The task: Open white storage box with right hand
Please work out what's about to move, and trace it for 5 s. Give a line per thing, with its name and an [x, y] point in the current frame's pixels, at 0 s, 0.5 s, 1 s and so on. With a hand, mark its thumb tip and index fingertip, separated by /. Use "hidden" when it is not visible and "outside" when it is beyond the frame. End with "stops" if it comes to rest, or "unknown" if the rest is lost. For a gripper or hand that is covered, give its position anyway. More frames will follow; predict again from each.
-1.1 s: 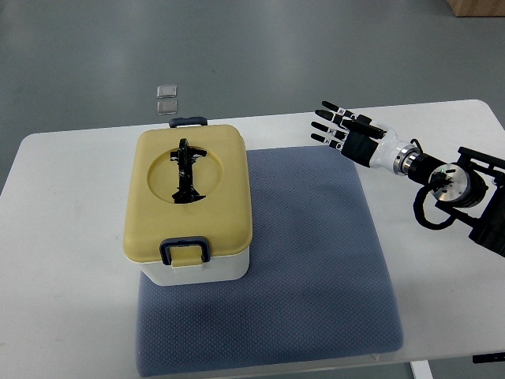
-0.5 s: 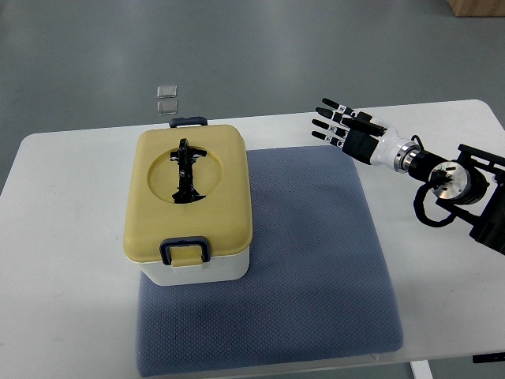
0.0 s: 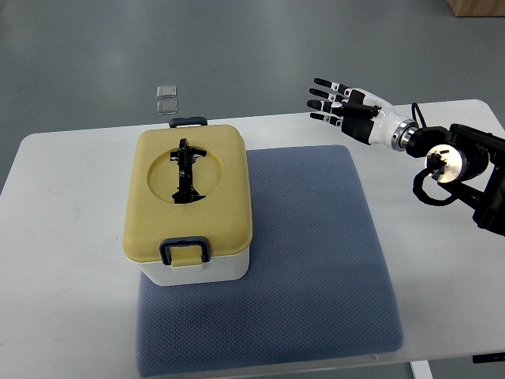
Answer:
yellow lid with black handle: [189, 192] [189, 192] [189, 192] [189, 192] [189, 192] [189, 192] [183, 191] [264, 150] [333, 125] [340, 163] [332, 194]
white and black robot hand: [334, 110]/[315, 81] [267, 84]/[242, 13] [206, 140]/[129, 95] [209, 154]/[132, 127] [211, 167]/[135, 160] [198, 169]/[163, 171] [191, 154]/[168, 160] [269, 115]/[251, 116] [339, 93]/[324, 89] [353, 137]/[331, 124] [346, 168]/[295, 132]

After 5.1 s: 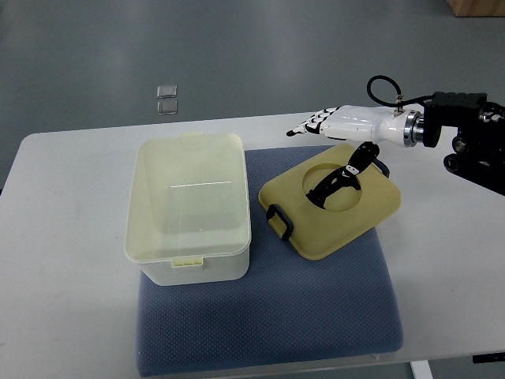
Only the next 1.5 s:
white and black robot hand: [344, 174]/[288, 133] [334, 154]/[289, 108] [344, 99]/[322, 70] [347, 94]/[327, 77]

